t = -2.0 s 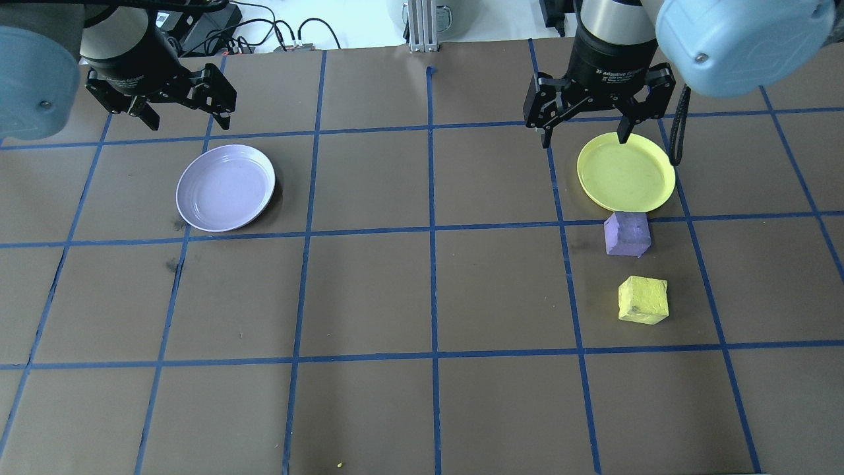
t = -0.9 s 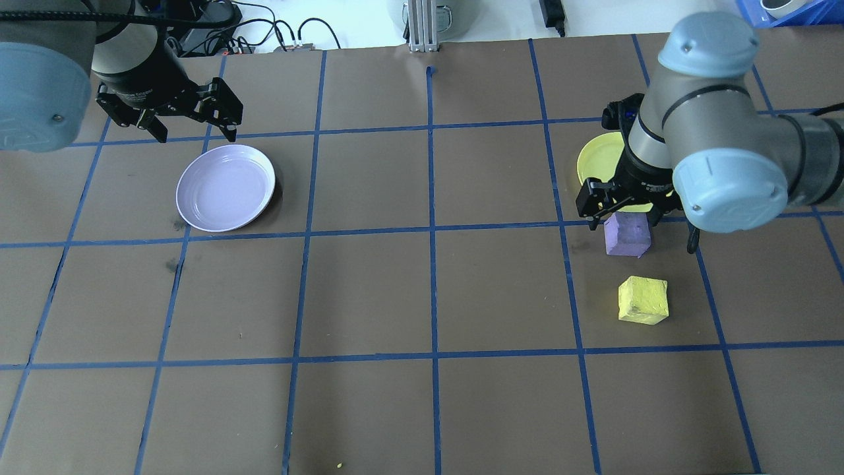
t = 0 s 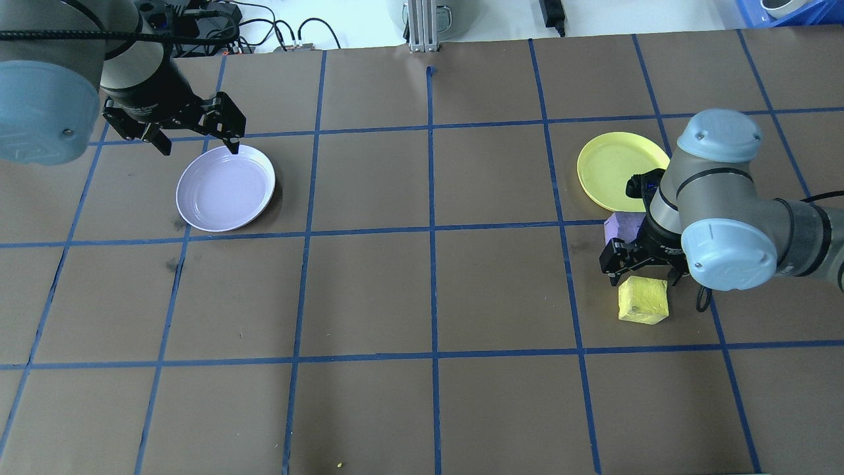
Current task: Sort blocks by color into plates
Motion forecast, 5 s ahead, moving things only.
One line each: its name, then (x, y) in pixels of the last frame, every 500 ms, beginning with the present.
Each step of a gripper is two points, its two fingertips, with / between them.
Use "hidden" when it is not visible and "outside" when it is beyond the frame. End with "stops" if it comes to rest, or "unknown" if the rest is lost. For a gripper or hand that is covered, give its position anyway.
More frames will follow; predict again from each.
yellow foam block: (644, 300) (644, 299) (654, 266) (646, 152) (636, 144) (620, 152) (620, 146) (620, 146) (620, 146) hidden hidden
purple foam block: (628, 234) (628, 234) (628, 234) (628, 234) (628, 234) (628, 234) (627, 233) (622, 233) (618, 217) (589, 184) (452, 197)
robot's left gripper: (170, 149)/(234, 148) (171, 147)/(233, 147) (180, 144)/(242, 143) (184, 144)/(246, 143) (181, 140)/(243, 139) (190, 141)/(251, 139) (195, 143)/(256, 141) (194, 148)/(255, 146) (194, 150)/(254, 148) (191, 157)/(252, 155) (190, 163)/(251, 161)
robot's right gripper: (618, 285)/(667, 285) (644, 291)/(644, 291) (662, 219)/(662, 219) (644, 137)/(649, 137) (609, 136)/(657, 131) (609, 142)/(660, 136) (603, 211)/(655, 207) (622, 250)/(624, 250) (624, 229)/(624, 229) (582, 185)/(582, 185) (442, 197)/(442, 197)

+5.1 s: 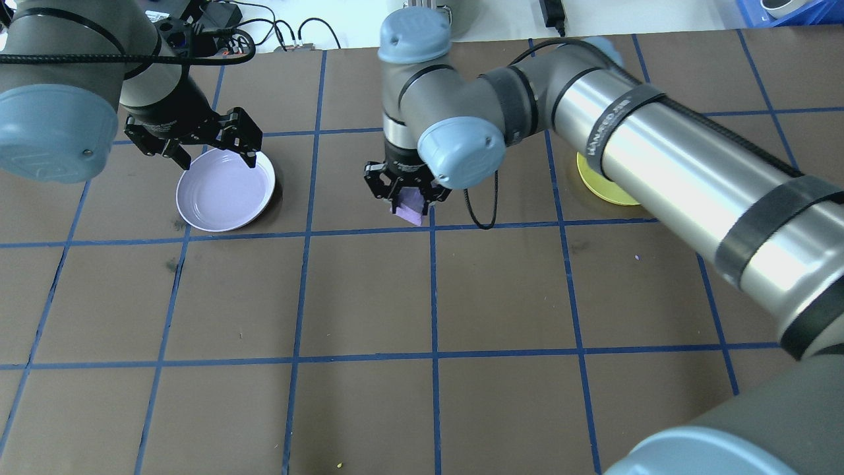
purple foam block: (410, 205) (360, 255) (369, 269) stops
robot's left gripper: (190, 164)/(251, 161) (191, 165)/(252, 164) (192, 165)/(252, 163) (198, 166)/(257, 164) (252, 181)/(308, 181) (299, 213)/(352, 207) (329, 239)/(376, 217) (339, 257)/(383, 232) (339, 271)/(382, 247) (359, 271)/(369, 265) (365, 267)/(365, 267)
robot's right gripper: (409, 211)/(409, 211) (333, 259)/(384, 259) (342, 245)/(393, 244) (430, 171)/(484, 164) (547, 136)/(608, 121) (566, 128)/(632, 109) (572, 127)/(640, 107) stops

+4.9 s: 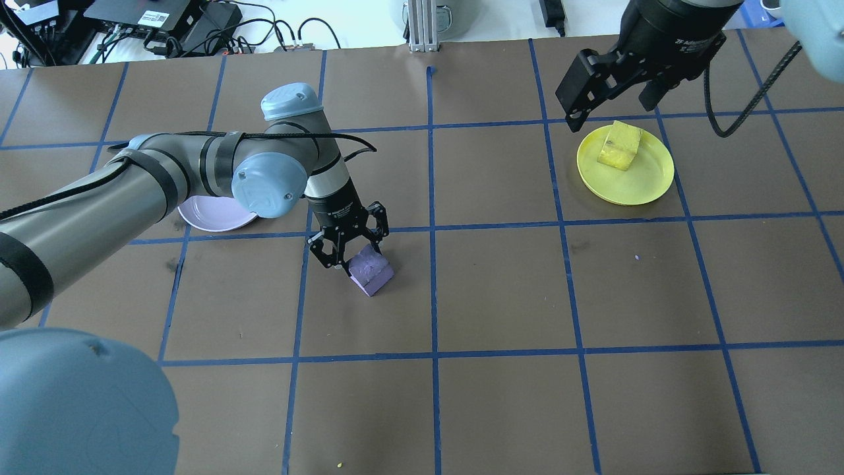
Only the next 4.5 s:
purple foam block: (369, 269) (356, 260) (315, 213) (235, 173) (217, 172) (211, 173) (223, 175) stops
robot's left gripper: (365, 268)/(365, 268) (351, 256)/(351, 256) (303, 198)/(303, 198) (228, 165)/(228, 165) (207, 163)/(209, 163) (183, 164)/(226, 161) (179, 155)/(224, 153) (165, 122)/(219, 120) (163, 108)/(227, 105) (196, 119)/(260, 119)
robot's right gripper: (573, 124)/(642, 106) (573, 122)/(641, 104) (573, 123)/(641, 105) (573, 122)/(641, 104) (572, 124)/(640, 106) (574, 128)/(641, 110) (596, 127)/(666, 105) (608, 133)/(680, 109) (609, 137)/(681, 114) (605, 140)/(677, 117)

